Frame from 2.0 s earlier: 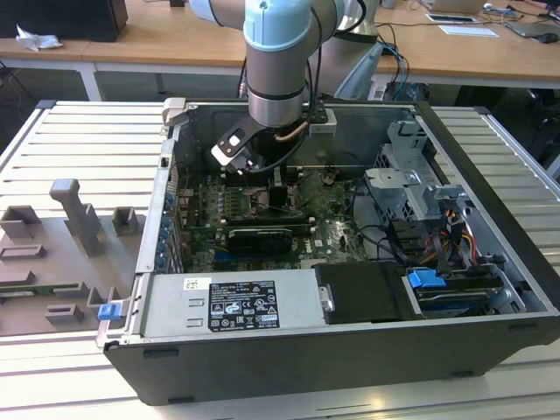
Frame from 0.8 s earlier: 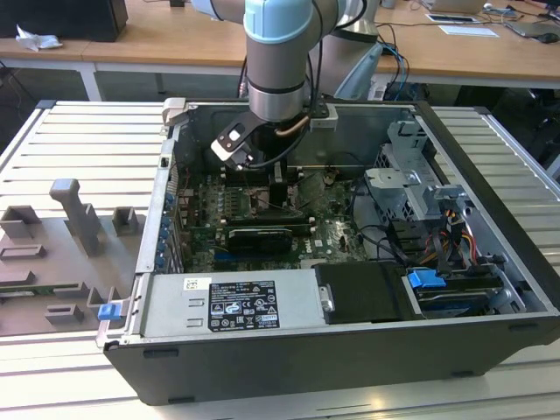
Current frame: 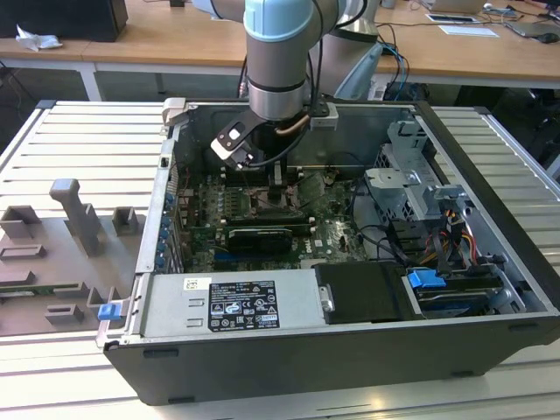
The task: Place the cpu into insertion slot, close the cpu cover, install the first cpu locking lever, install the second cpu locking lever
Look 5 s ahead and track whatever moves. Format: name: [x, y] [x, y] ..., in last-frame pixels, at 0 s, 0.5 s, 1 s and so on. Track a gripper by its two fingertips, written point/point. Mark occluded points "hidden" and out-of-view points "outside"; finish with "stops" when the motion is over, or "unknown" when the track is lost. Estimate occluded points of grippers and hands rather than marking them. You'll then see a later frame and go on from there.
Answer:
gripper: [275, 201]/[275, 198] [275, 199]/[275, 198] [275, 198]/[275, 198] [275, 198]/[275, 197] [275, 195]/[275, 195] [280, 195]/[280, 195] [281, 193]/[281, 193] [283, 189]/[283, 189] [286, 189]/[285, 188] [286, 186]/[286, 186] [287, 184]/[287, 184]

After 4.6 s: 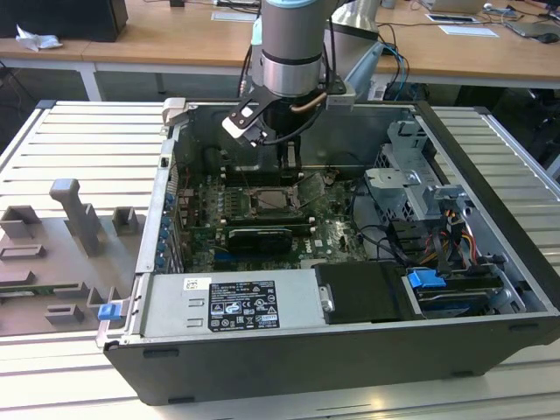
gripper: [286, 185]/[286, 185] [287, 184]/[287, 183] [289, 181]/[289, 181] [295, 179]/[295, 178] [301, 179]/[301, 178] [305, 178]/[305, 178] [313, 178]/[313, 178] [316, 178]/[316, 178] [321, 178]/[321, 178] [329, 179]/[329, 179] [334, 179]/[334, 179]

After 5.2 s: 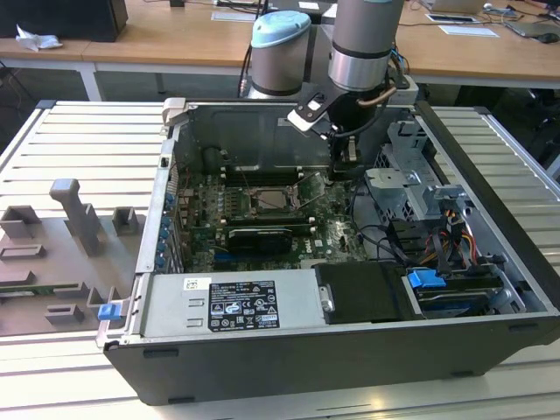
metal CPU socket cover: [309, 190] [309, 190] [308, 189] [306, 188] [305, 187] [303, 186] [302, 186] stops
gripper: [335, 180]/[335, 180] [334, 184]/[334, 184] [332, 184]/[332, 184] [328, 184]/[328, 184] [324, 184]/[324, 184] [322, 184]/[322, 184] [320, 184]/[320, 184] stops

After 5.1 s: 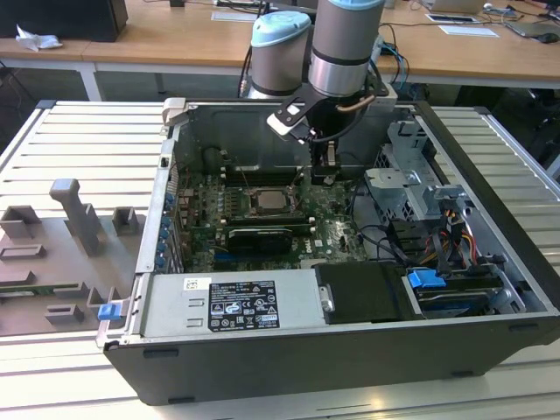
metal CPU socket cover: [298, 185] [297, 185] [295, 185] [291, 185] [287, 188] [283, 191] [279, 194] [275, 197] stops
gripper: [316, 184]/[316, 184] [314, 185]/[314, 184] [312, 185]/[311, 185] [306, 185]/[306, 185] [302, 185]/[302, 185] [295, 187]/[294, 186] [287, 190]/[287, 190] [281, 194]/[281, 193] [279, 195]/[279, 195] stops

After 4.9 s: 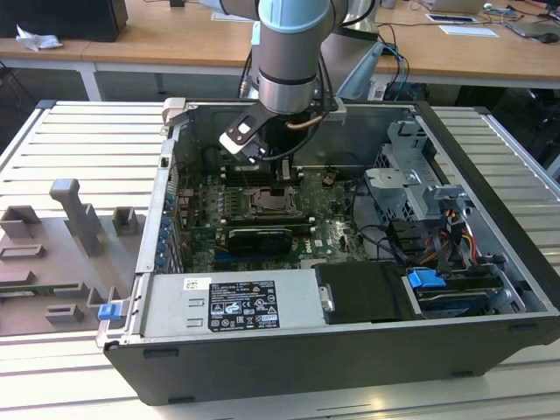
gripper: [277, 196]/[277, 196] [276, 196]/[275, 196] [274, 196]/[274, 196] [274, 188]/[274, 188] [275, 180]/[275, 179] stops

